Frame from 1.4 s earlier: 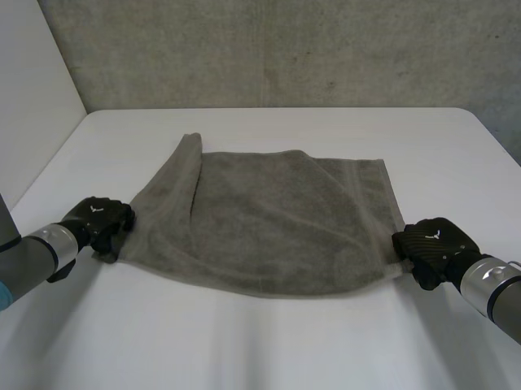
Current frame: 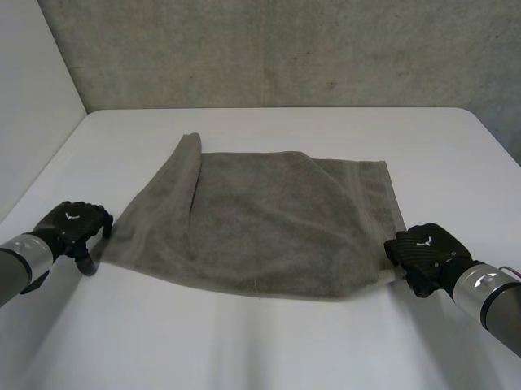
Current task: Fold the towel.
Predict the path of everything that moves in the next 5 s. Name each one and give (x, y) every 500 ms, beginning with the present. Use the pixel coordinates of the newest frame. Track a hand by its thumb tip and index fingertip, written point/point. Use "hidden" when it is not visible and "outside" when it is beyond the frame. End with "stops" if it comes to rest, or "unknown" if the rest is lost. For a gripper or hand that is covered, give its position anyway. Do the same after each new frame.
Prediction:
grey towel: (263, 223) (263, 223) (264, 223) (264, 223) (263, 221) (253, 203) (255, 214) (256, 218) (258, 219) (261, 214) (266, 216)
left robot hand: (90, 270)/(107, 236) (99, 258)/(112, 229) (107, 249)/(117, 225) (106, 244)/(116, 228) (102, 231)/(109, 220) (78, 181)/(80, 173) (53, 190)/(56, 182) (91, 179)/(97, 171) (117, 169)/(124, 161) (124, 161)/(131, 153) (123, 161)/(125, 120)
right robot hand: (409, 278)/(396, 263) (408, 279)/(394, 266) (406, 281)/(392, 268) (403, 283)/(390, 270) (407, 270)/(393, 256) (432, 209)/(420, 196) (437, 239)/(422, 226) (410, 212)/(395, 199) (395, 197)/(382, 183) (399, 201)/(388, 186) (398, 186)/(383, 138)

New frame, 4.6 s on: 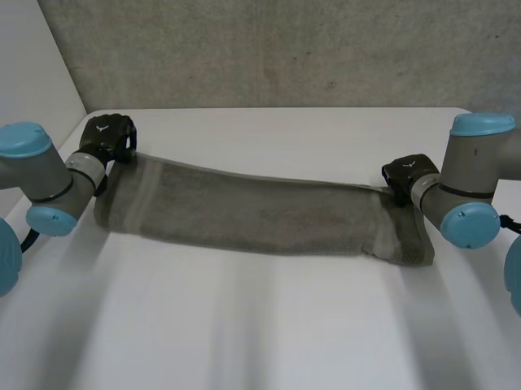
grey towel: (262, 214) (267, 217) (267, 218) (266, 220) (265, 221) (265, 224) (271, 228) (305, 247) (274, 244) (271, 244) (268, 245)
left robot hand: (125, 159)/(133, 151) (123, 162)/(123, 113) (123, 203)/(129, 151) (139, 214)/(148, 161) (154, 225)/(166, 171) (175, 235)/(189, 185) (200, 243)/(216, 200) (182, 203)/(195, 145) (196, 200)/(203, 143) (215, 232)/(222, 178) (234, 264)/(240, 213)
right robot hand: (400, 202)/(389, 186) (398, 182)/(381, 126) (398, 266)/(369, 218) (377, 261)/(348, 213) (356, 255)/(327, 208) (344, 253)/(321, 214) (351, 256)/(340, 236) (354, 289)/(326, 251) (281, 314)/(239, 256) (294, 296)/(262, 235) (307, 279)/(284, 215)

